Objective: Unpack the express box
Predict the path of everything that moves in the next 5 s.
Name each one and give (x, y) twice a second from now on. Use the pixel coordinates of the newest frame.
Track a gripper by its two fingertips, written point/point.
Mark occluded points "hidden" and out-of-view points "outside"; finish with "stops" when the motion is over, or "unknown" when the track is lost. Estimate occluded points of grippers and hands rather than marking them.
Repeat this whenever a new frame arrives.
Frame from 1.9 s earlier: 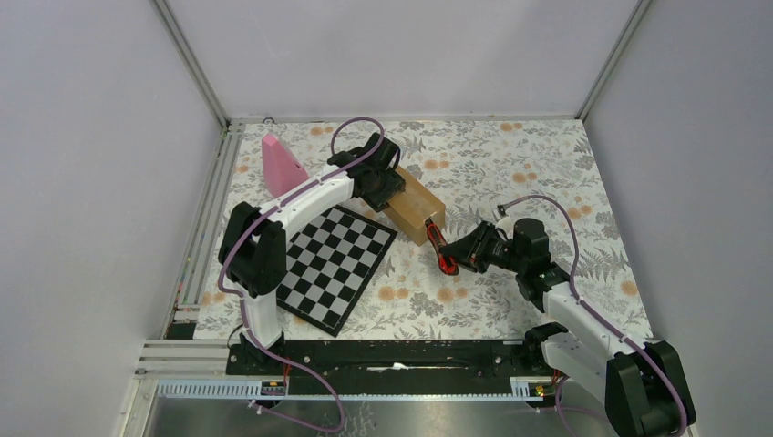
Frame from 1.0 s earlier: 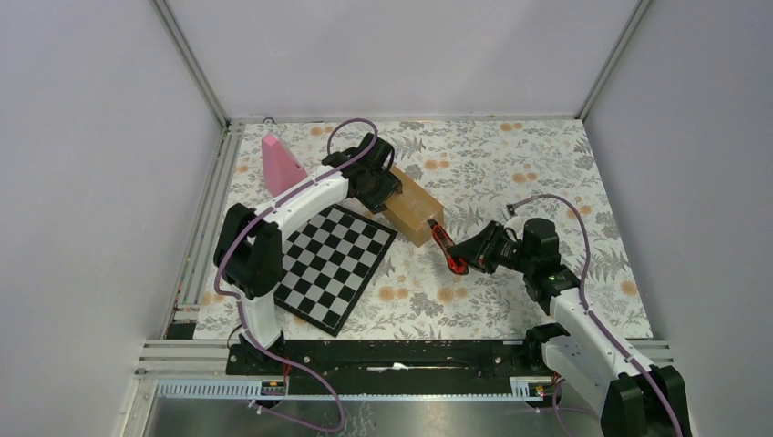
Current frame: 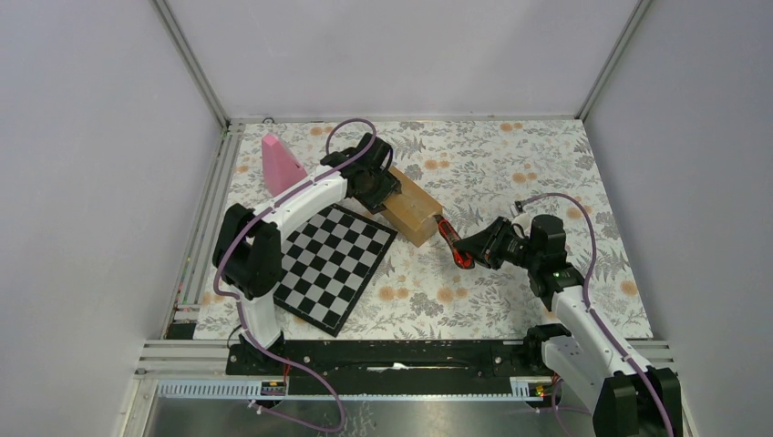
red and black utility knife: (454, 243) (454, 242) (455, 241) (453, 240) (449, 242) (446, 243) (444, 245) (437, 248) (439, 246) (442, 240) (445, 235)
robot's left gripper: (386, 206)/(398, 192) (386, 206)/(398, 192) (386, 206)/(398, 192) (386, 206)/(398, 192) (386, 206)/(398, 192) (387, 206)/(398, 192) (387, 206)/(399, 193) (387, 207)/(399, 193) (388, 208)/(399, 195) (389, 208)/(402, 195) (386, 185)/(414, 165)
robot's right gripper: (455, 244)/(456, 247) (455, 243)/(457, 246) (456, 242)/(458, 246) (455, 242)/(456, 245) (450, 244)/(452, 247) (444, 246)/(446, 249) (441, 250)/(443, 252) (435, 252)/(437, 255) (437, 257)/(439, 259) (448, 258)/(450, 261) (444, 243)/(447, 246)

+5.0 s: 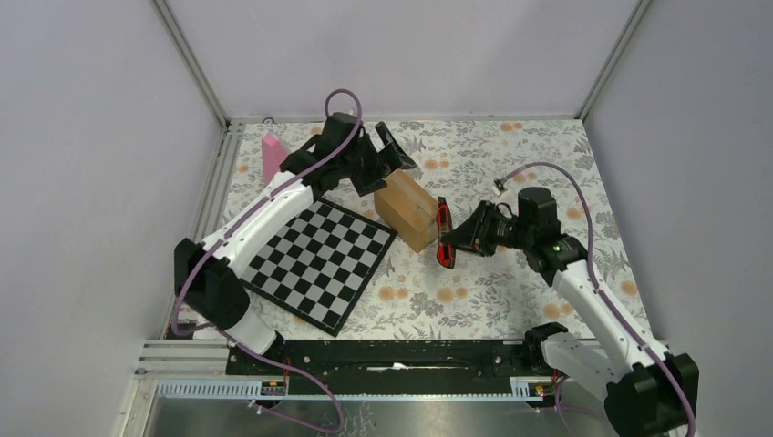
red and black utility knife: (446, 234) (421, 210) (413, 206) (412, 208) (413, 207) (408, 195) (397, 185) (401, 187) (401, 188) (405, 192) (437, 212)
robot's left gripper: (386, 184)/(414, 164) (400, 201)/(417, 193) (411, 198)/(418, 189) (411, 191)/(413, 185) (413, 191)/(414, 188) (400, 180)/(401, 177) (377, 171)/(378, 167) (386, 180)/(387, 175) (389, 182)/(390, 178) (388, 182)/(389, 178) (364, 204)/(381, 179)
robot's right gripper: (442, 240)/(445, 242) (413, 218)/(415, 220) (411, 212)/(412, 214) (411, 214)/(413, 216) (411, 214)/(413, 216) (416, 195)/(426, 208) (419, 188)/(424, 205) (415, 186)/(421, 201) (410, 189)/(415, 200) (408, 192)/(409, 195) (443, 201)/(445, 204)

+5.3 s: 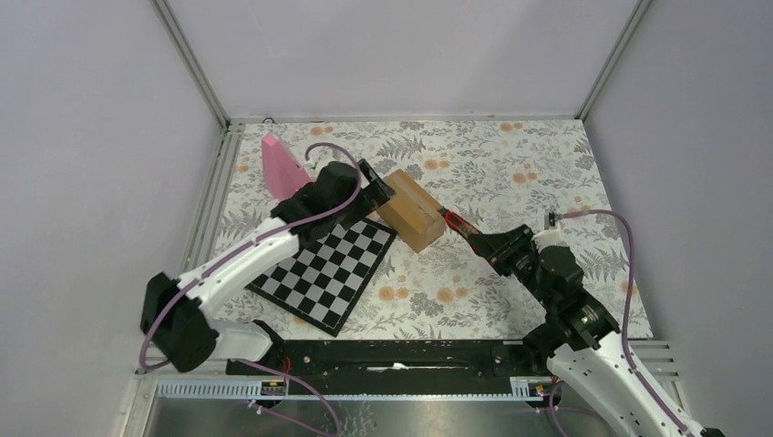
red and black utility knife: (469, 231) (477, 247) (476, 235) (483, 226) (490, 221) (483, 219) (476, 218) (475, 218) (475, 218) (471, 220) (468, 222)
robot's left gripper: (365, 211)/(393, 192) (379, 209)/(413, 203) (402, 239)/(419, 236) (422, 237)/(431, 234) (403, 210)/(420, 203) (361, 181)/(393, 172) (364, 174)/(396, 166) (366, 178)/(397, 170) (368, 181)/(398, 173) (373, 187)/(402, 178) (375, 185)/(402, 175)
robot's right gripper: (470, 235)/(472, 238) (476, 249)/(481, 252) (474, 235)/(479, 237) (478, 225)/(483, 227) (487, 227)/(491, 229) (486, 218)/(488, 221) (480, 221)/(481, 225) (480, 221)/(481, 225) (479, 219)/(480, 223) (475, 222)/(476, 226) (469, 222)/(470, 226)

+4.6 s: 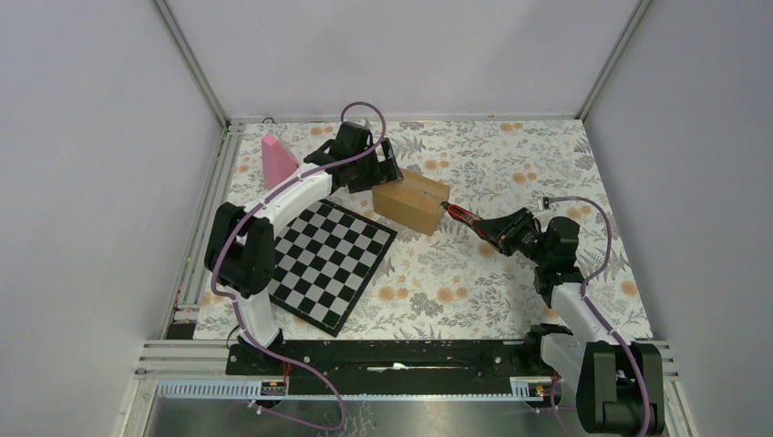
red and black utility knife: (470, 221) (469, 223) (469, 224) (461, 226) (457, 227) (456, 228) (455, 229) (458, 229) (470, 228) stops
robot's left gripper: (374, 186)/(402, 177) (374, 185)/(401, 175) (364, 191)/(394, 181) (388, 204)/(419, 188) (388, 220)/(415, 197) (392, 219)/(417, 195) (399, 216)/(415, 199) (402, 213)/(412, 202) stops
robot's right gripper: (474, 223)/(475, 226) (469, 222)/(470, 226) (476, 225)/(478, 228) (466, 226)/(468, 229) (458, 227)/(460, 230) (458, 228)/(459, 231) (457, 229)/(458, 232) (460, 231)/(461, 234) (470, 231)/(472, 234) (476, 228)/(477, 232) (474, 226)/(475, 229)

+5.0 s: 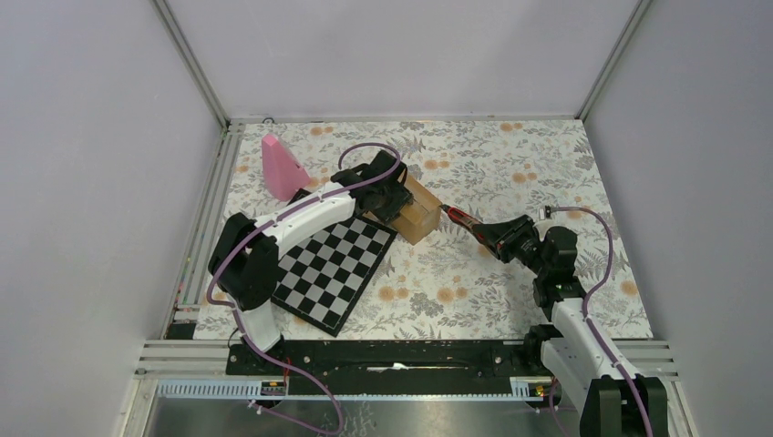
robot's right gripper: (474, 226)/(475, 229) (473, 228)/(474, 231) (473, 228)/(474, 232) (468, 231)/(469, 235) (469, 230)/(469, 233) (469, 228)/(469, 232) (463, 229)/(464, 233) (460, 229)/(461, 233) (457, 232)/(457, 236) (467, 233)/(468, 237) (471, 230)/(472, 234)

